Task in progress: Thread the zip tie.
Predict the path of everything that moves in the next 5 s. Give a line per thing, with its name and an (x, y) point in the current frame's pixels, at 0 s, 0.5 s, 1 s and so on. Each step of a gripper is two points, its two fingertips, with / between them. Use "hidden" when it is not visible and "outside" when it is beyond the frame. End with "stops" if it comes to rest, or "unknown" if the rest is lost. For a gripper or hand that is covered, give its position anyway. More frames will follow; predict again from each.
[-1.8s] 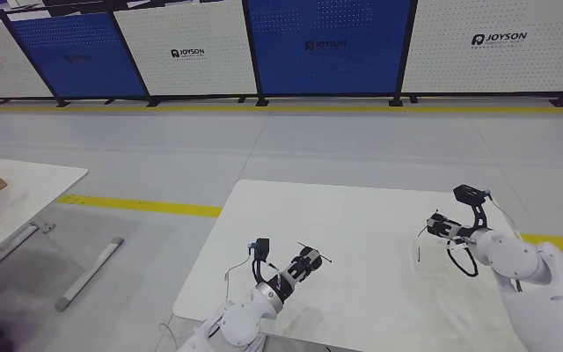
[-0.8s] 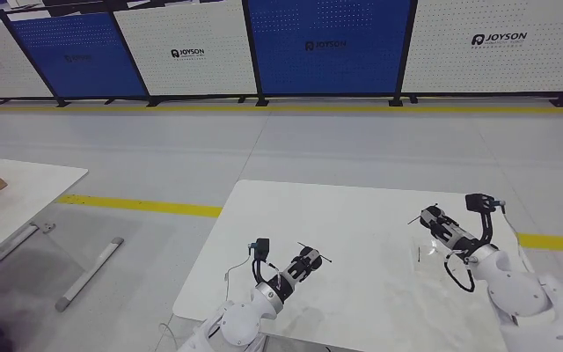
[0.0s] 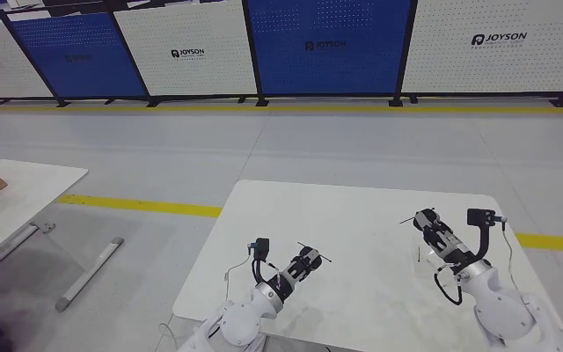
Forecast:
black zip tie: (315, 252) (317, 245) (320, 239) (321, 235) (321, 235) (325, 236) stops
black zip tie: (417, 216) (412, 221) (408, 227) (395, 233) (376, 238) (374, 238) (370, 243) (367, 243) (363, 243) (361, 243) (359, 242)
robot's left gripper: (317, 249)/(317, 249) (323, 239)/(323, 238) (322, 234)/(322, 234) (324, 233)/(324, 232) (324, 233)/(324, 232) (329, 235)/(329, 235) stops
robot's right gripper: (415, 212)/(415, 212) (415, 212)/(415, 212) (417, 214)/(418, 214) (403, 226)/(403, 226) (373, 234)/(373, 234) (373, 234)/(373, 234) (371, 238)/(371, 238) (366, 240)/(366, 240) (359, 240)/(359, 240) stops

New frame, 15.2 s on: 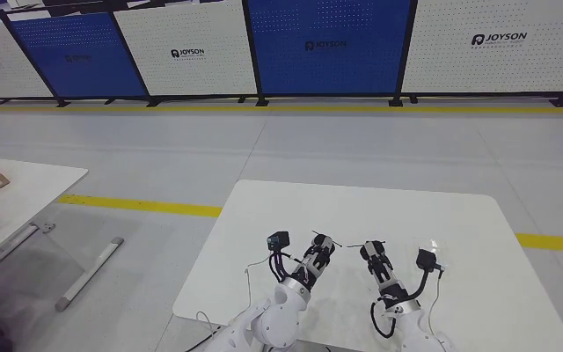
black zip tie: (366, 245) (361, 244) (356, 244) (350, 246) (352, 244) (357, 242) (360, 242) (359, 242) stops
robot's left gripper: (330, 236)/(330, 236) (330, 236)/(330, 236) (330, 236)/(330, 236) (330, 236)/(330, 236) (333, 236)/(333, 236) (332, 236)/(332, 235) (332, 236)/(333, 236) (331, 241)/(338, 237) stops
robot's right gripper: (366, 241)/(366, 241) (360, 239)/(360, 239) (356, 240)/(356, 240) (351, 242)/(351, 242) (356, 239)/(356, 239) (356, 237)/(356, 237) (360, 238)/(360, 238) (360, 239)/(360, 239) (359, 239)/(359, 239) stops

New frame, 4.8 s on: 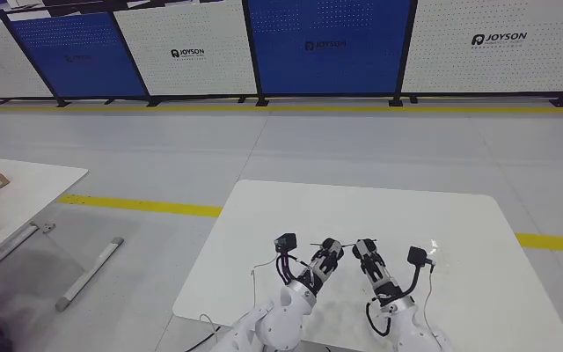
black zip tie: (327, 245) (328, 246) (329, 244) (331, 243) (330, 241) (327, 237) (318, 229) (315, 228) (319, 230) (323, 233) (325, 235)
black zip tie: (356, 244) (354, 244) (354, 244) (355, 244) (356, 242) (354, 237) (345, 224) (341, 219) (346, 222) (350, 226) (353, 229)
robot's left gripper: (339, 240)/(339, 240) (340, 241)/(340, 241) (332, 244)/(348, 238) (338, 239)/(338, 239) (340, 239)/(341, 239) (330, 231)/(331, 231) (323, 225)/(323, 225) (320, 224)/(320, 223) (324, 226)/(324, 225) (328, 229)/(328, 229) (330, 231)/(330, 231)
robot's right gripper: (357, 239)/(357, 240) (354, 240)/(354, 240) (355, 240)/(355, 240) (356, 240)/(356, 240) (354, 240)/(355, 240) (355, 236)/(363, 243) (360, 240)/(375, 248) (346, 251)/(381, 246) (341, 258)/(375, 248) (346, 253)/(381, 246) (343, 247)/(358, 243)

